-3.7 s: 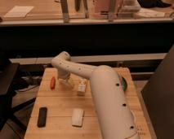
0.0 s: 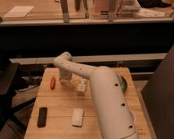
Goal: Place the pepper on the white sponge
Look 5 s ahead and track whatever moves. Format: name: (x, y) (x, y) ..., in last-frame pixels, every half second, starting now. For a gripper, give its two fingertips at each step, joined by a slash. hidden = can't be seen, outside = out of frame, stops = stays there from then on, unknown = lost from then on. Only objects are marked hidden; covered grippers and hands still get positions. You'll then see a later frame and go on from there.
robot's right gripper: (73, 88)/(60, 83) (74, 88)/(60, 83) (73, 88)/(60, 82) (67, 85)/(52, 81) (60, 84)/(44, 84) (60, 85)/(47, 86) (56, 85)/(51, 85) (54, 85)/(53, 85) (54, 84)/(53, 84) (55, 83)/(54, 83) (56, 83)/(54, 83)

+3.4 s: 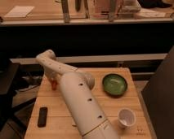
red pepper: (54, 84) (55, 84) (55, 84) (55, 82) (56, 81) (57, 82) (59, 82) (61, 83) (65, 85) (67, 87) (68, 90)
robot's right gripper: (54, 85)/(53, 85) (54, 84)/(53, 85) (55, 84)/(54, 84) (55, 83)/(54, 83) (58, 82)/(54, 83) (60, 83)/(55, 83) (60, 83)/(57, 83) (62, 83)/(60, 83) (64, 85)/(63, 85) (67, 87)/(66, 87) (68, 89)/(67, 89)

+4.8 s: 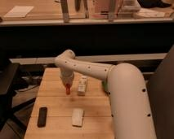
red pepper: (68, 88) (69, 92) (70, 96) (72, 100) (74, 105) (75, 107) (76, 109) (77, 111) stops
robot's right gripper: (68, 88)/(66, 88) (69, 91)/(67, 91) (69, 95)/(68, 96) (71, 99)/(69, 100) (73, 103)/(71, 103) (73, 106)/(72, 106) (74, 108)/(73, 108) (75, 109)/(74, 109) (75, 109)/(73, 109) stops

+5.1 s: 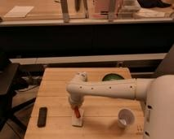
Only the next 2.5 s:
robot's right gripper: (76, 110)/(73, 110) (77, 110)/(72, 111) (77, 110)/(72, 112) (79, 110)/(69, 113) stops

